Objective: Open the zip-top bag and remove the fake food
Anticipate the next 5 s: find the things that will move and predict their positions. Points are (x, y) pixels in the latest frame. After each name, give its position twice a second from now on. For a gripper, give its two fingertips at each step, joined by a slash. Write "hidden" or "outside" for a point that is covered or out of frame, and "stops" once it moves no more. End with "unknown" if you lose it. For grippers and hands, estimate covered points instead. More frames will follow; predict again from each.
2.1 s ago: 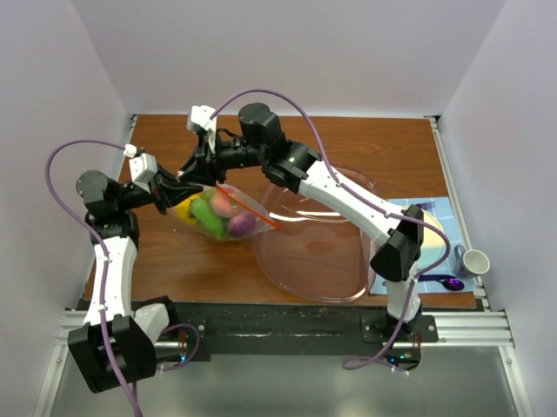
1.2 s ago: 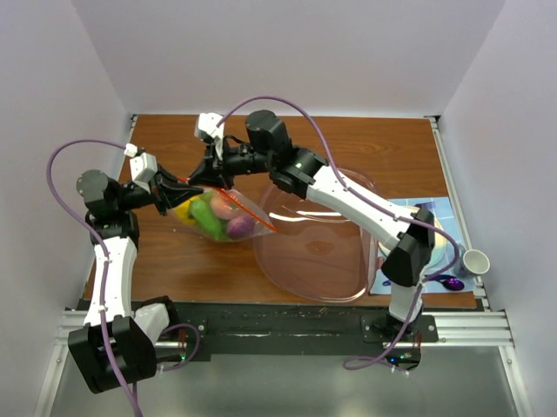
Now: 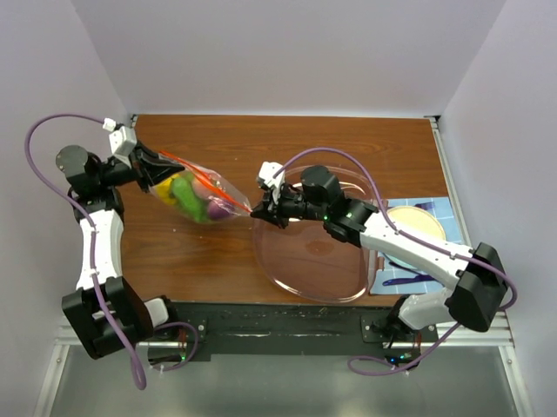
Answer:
clear zip-top bag: (198, 190) (208, 207) (212, 216) (209, 221) (207, 245) (207, 248) (207, 248) (207, 248) (207, 246) (208, 246) (193, 242)
pink-red toy peach: (205, 187) (211, 199) (214, 208) (215, 213) (227, 248) (228, 251) (228, 251) (228, 251) hidden hidden hidden
purple toy onion: (220, 208) (227, 218) (231, 225) (231, 226) (231, 231) (231, 231) (231, 231) (231, 231) hidden (236, 232) (228, 237)
light green toy cucumber: (189, 199) (196, 215) (201, 225) (204, 232) (227, 253) (230, 255) hidden hidden hidden hidden hidden
yellow toy bell pepper: (165, 189) (174, 212) (180, 226) (181, 235) (191, 261) (191, 263) (191, 263) (191, 263) (191, 262) (190, 260) (178, 255)
yellow toy lemon: hidden hidden hidden (195, 208) (182, 241) (181, 244) (181, 244) (181, 244) (182, 244) (185, 241) (170, 237)
dark green toy vegetable: hidden hidden hidden hidden (205, 216) (205, 216) (205, 216) (205, 216) (204, 215) (208, 215) (189, 214)
robot's left gripper: (183, 164)/(183, 164) (193, 197)/(193, 197) (196, 204)/(196, 204) (195, 202)/(198, 210) (194, 202)/(198, 210) (201, 211)/(202, 212) (171, 74)/(201, 92) (158, 215)/(183, 224) (170, 216)/(193, 227) (188, 218)/(201, 227) (174, 219)/(174, 219)
robot's right gripper: (252, 213)/(252, 212) (241, 199)/(251, 187) (223, 212)/(223, 212) (227, 209)/(227, 208) (221, 217)/(222, 215) (243, 252)/(244, 250) (237, 260)/(240, 255) (235, 263)/(243, 253) (225, 255)/(237, 240) (215, 272)/(230, 248) (221, 273)/(233, 252)

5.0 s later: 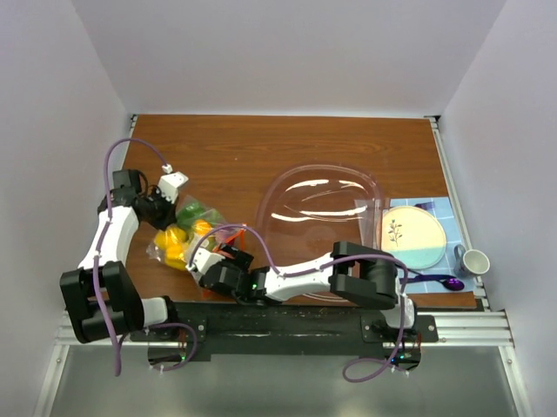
clear zip-top bag: (193, 242) (188, 242) (183, 238) (184, 240) stops
pink-red toy peach: hidden hidden (259, 237) hidden hidden (339, 245) (342, 229) (335, 238) (336, 240) (337, 238) hidden
orange-green toy mango: (204, 234) (194, 234) (186, 230) (187, 232) (188, 232) (187, 232) hidden hidden hidden hidden hidden
purple toy onion: (228, 237) (219, 233) (209, 229) (211, 229) (212, 229) (212, 229) hidden (213, 230) hidden (214, 233) (215, 235)
light green toy cucumber: hidden hidden (198, 248) (201, 250) (202, 251) (199, 252) (198, 254) hidden hidden (195, 261) (200, 262)
yellow toy bell pepper: (178, 255) (172, 255) (163, 249) (165, 251) (166, 252) (165, 253) (165, 253) (165, 253) (165, 255) stops
green toy grapes: (211, 219) (205, 215) (199, 213) (200, 214) (200, 214) (200, 214) (200, 214) (200, 214) (198, 214) (202, 219) (203, 221)
yellow toy lemon: (171, 237) (164, 237) (158, 234) (158, 235) (158, 235) (158, 236) (158, 236) (158, 236) (158, 239) stops
dark green toy vegetable: (190, 214) (185, 213) (179, 209) (179, 209) (179, 209) (181, 210) (181, 211) (181, 211) (181, 211) (185, 215) (185, 214)
robot's left gripper: (176, 220)/(176, 220) (171, 218)/(171, 218) (164, 215)/(164, 215) (164, 215)/(164, 215) (165, 216)/(165, 216) (167, 217)/(167, 217) (167, 218)/(167, 218) (167, 218)/(167, 218) (167, 220)/(167, 220) stops
robot's right gripper: (222, 273)/(234, 251) (210, 269)/(223, 248) (243, 254)/(262, 235) (290, 222)/(317, 212) (264, 210)/(286, 199) (218, 263)/(222, 258) (197, 256)/(202, 249) (192, 265)/(205, 247) (183, 256)/(204, 232) (176, 252)/(196, 232) (186, 252)/(201, 237)

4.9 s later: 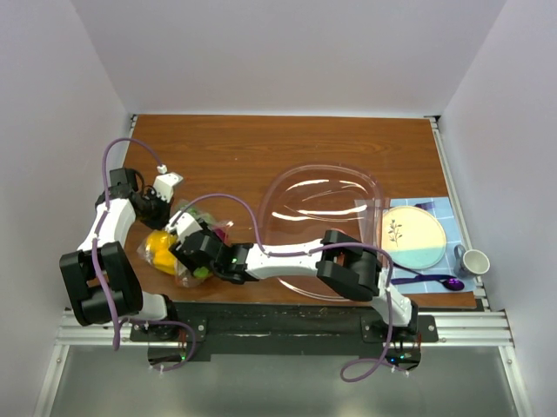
orange-green toy mango: hidden (240, 235) (278, 241) (309, 248) (311, 245) (303, 230) (302, 224) (302, 224) (302, 224) hidden (304, 223)
purple toy onion: (216, 235) (212, 237) (211, 237) (211, 237) hidden hidden hidden (214, 252) (238, 233) (275, 237) (305, 242)
green toy grapes: (204, 221) (198, 223) (197, 223) (197, 223) (197, 223) hidden hidden (191, 224) stops
robot's right gripper: (185, 252)/(200, 236) (218, 257)/(234, 240) (283, 223)/(306, 212) (246, 234)/(274, 214) (199, 266)/(218, 242) (198, 239)/(219, 217) (200, 246)/(214, 230) (212, 246)/(216, 241) (236, 229)/(244, 222) (270, 223)/(296, 207) (231, 241)/(248, 223)

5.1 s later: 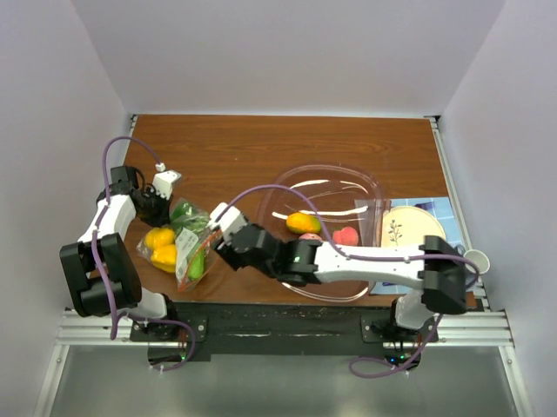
clear zip-top bag: (185, 243) (185, 243) (185, 243) (183, 245) (184, 241) (186, 231) (191, 225) (197, 232) (192, 234) (188, 233) (186, 233)
light green toy cucumber: (196, 262) (194, 263) hidden hidden hidden hidden (278, 214) (344, 211) (348, 218) stops
yellow toy bell pepper: (165, 256) (165, 256) (165, 258) (163, 260) (168, 255) (181, 245) (198, 238) (201, 240) (201, 240) hidden hidden
green toy grapes: (196, 224) (198, 224) (199, 223) (198, 225) (196, 222) (197, 218) (197, 216) (207, 216) (199, 217) (198, 214) hidden
yellow toy lemon: (159, 238) (159, 238) (158, 239) (157, 240) (159, 236) (161, 233) (168, 237) (171, 240) (170, 243) stops
dark green toy vegetable: (182, 215) (182, 215) (182, 215) (183, 215) (184, 213) (182, 205) (180, 205) (187, 204) stops
robot's left gripper: (169, 221)/(169, 221) (169, 221)/(169, 221) (169, 222)/(169, 222) (168, 223)/(168, 223) (168, 221)/(168, 221) (165, 198)/(165, 198) (167, 201)/(167, 201) (178, 208)/(178, 208) (173, 214)/(173, 214) stops
robot's right gripper: (223, 248)/(235, 233) (200, 269)/(209, 256) (188, 273)/(199, 257) (189, 277)/(209, 255) (211, 260)/(216, 255) (225, 250)/(228, 247) (283, 234)/(288, 230) (299, 229)/(328, 215) (230, 241)/(254, 218) (206, 247)/(225, 222) (203, 250)/(220, 225)

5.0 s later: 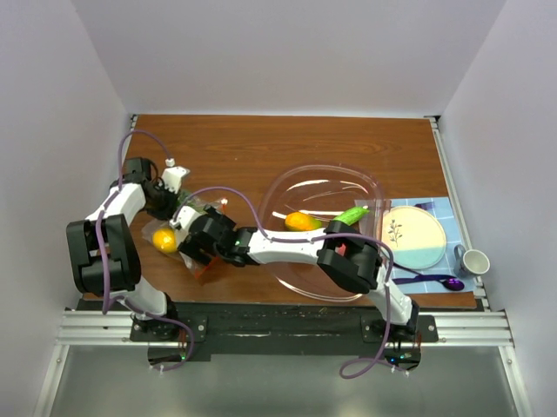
clear zip-top bag: (186, 233) (190, 238) (192, 243) (181, 240) stops
yellow toy bell pepper: hidden (202, 255) hidden (219, 224) hidden (284, 242) (283, 239) (283, 238) hidden hidden hidden
green toy grapes: hidden hidden hidden (194, 223) (200, 225) (205, 223) (206, 222) (205, 219) hidden hidden (211, 241)
dark green toy vegetable: (187, 205) (199, 208) (195, 212) (188, 211) (188, 211) (188, 210) (188, 210) (188, 210) hidden hidden (189, 213)
robot's left gripper: (172, 217)/(172, 217) (186, 222)/(186, 222) (182, 225)/(182, 225) (173, 222)/(173, 222) stops
robot's right gripper: (199, 249)/(216, 224) (189, 258)/(204, 233) (209, 267)/(222, 247) (226, 232)/(245, 212) (279, 213)/(307, 199) (208, 243)/(219, 231) (199, 256)/(213, 238) (189, 253)/(206, 229) (191, 241)/(207, 218) (197, 236)/(197, 236) (219, 242)/(219, 242)

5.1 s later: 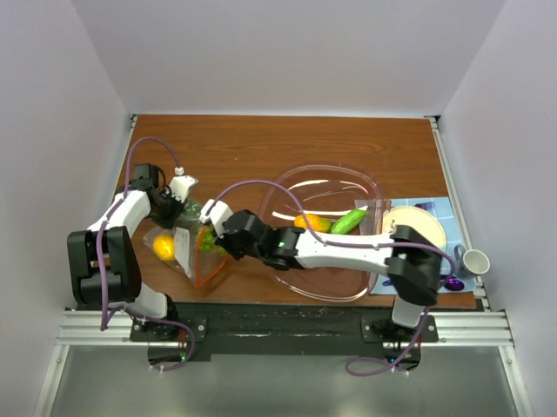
clear zip-top bag: (184, 241) (185, 241) (197, 228) (194, 234) (189, 234) stops
orange-green toy mango: (312, 224) (312, 224) hidden (312, 225) (300, 228) (294, 228) (301, 226) stops
purple toy onion: hidden hidden (311, 247) hidden (298, 248) (292, 248) (298, 247) hidden (307, 247) hidden hidden
light green toy cucumber: (348, 222) (348, 222) (350, 222) (350, 224) (338, 230) (331, 232) (337, 228) stops
yellow toy bell pepper: hidden (283, 242) (283, 241) hidden (272, 236) (267, 233) (277, 231) (281, 232) stops
green toy grapes: (211, 241) (250, 199) (314, 201) (318, 210) (307, 212) (302, 212) (306, 210) stops
yellow toy lemon: (165, 248) (164, 246) (184, 230) (182, 243) (181, 245) stops
dark green toy vegetable: (189, 213) (190, 212) (205, 212) (208, 227) (209, 228) (210, 230) (209, 232) (208, 232) hidden hidden hidden
large clear plastic bowl: (321, 232) (321, 232) (321, 232) (321, 232) (309, 235) (305, 236) (312, 232) stops
robot's left gripper: (175, 225)/(175, 225) (175, 224)/(175, 224) (184, 197)/(184, 197) (181, 216)/(181, 216) (179, 219)/(179, 219) (180, 223)/(180, 223) (179, 224)/(179, 224) (171, 219)/(185, 226) (153, 190)/(174, 201) (187, 211)/(201, 219) (184, 213)/(198, 220)
robot's right gripper: (223, 240)/(223, 240) (267, 206)/(268, 206) (292, 211)/(321, 200) (253, 228)/(281, 210) (226, 254)/(246, 232) (207, 245)/(226, 223) (252, 254)/(273, 231) (204, 234)/(225, 211) (216, 251)/(230, 233) (213, 246)/(226, 230) (204, 252)/(220, 230)

